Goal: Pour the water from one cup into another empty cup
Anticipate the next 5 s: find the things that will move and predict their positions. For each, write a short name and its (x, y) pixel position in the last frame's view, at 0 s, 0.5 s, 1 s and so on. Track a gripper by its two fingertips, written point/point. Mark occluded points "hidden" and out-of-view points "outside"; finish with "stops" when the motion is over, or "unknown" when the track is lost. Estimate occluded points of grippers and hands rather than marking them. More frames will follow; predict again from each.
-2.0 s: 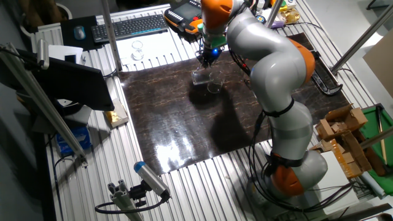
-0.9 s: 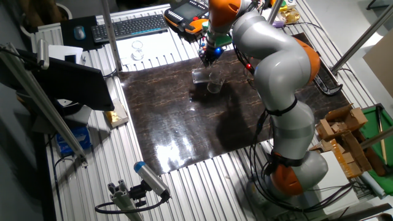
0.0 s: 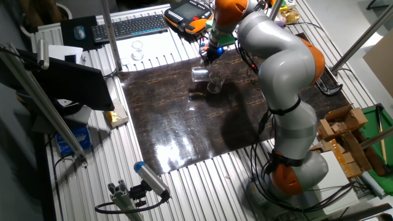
clear plastic cup: (205, 74) (205, 73) (205, 73) (206, 71) (206, 71) (206, 71) (206, 71) (207, 70) (208, 67) (212, 63) (217, 62)
gripper: (206, 64)/(208, 64) (206, 63)/(208, 63) (206, 62)/(208, 62) (207, 61)/(209, 61) (207, 61)/(209, 60) (207, 61)/(209, 60) (207, 61)/(209, 60) (207, 61)/(209, 60) (209, 58)/(211, 58) (213, 54)/(215, 53) (218, 51)/(221, 50)

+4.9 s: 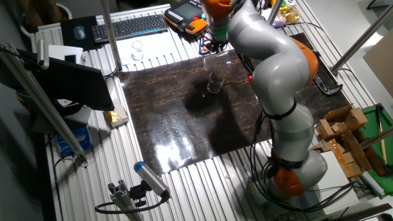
clear plastic cup: (216, 62) (220, 61) (221, 59) (220, 59) (220, 58) (223, 57) (228, 57) (230, 59) (230, 61) (228, 62) (227, 63)
gripper: (218, 51)/(220, 50) (222, 50)/(224, 49) (225, 50)/(227, 48) (225, 50)/(227, 48) (225, 50)/(227, 48) (227, 48)/(229, 47) (234, 48)/(236, 47) (239, 53)/(241, 51) (239, 58)/(240, 56) (238, 59)/(240, 57) (237, 60)/(238, 59)

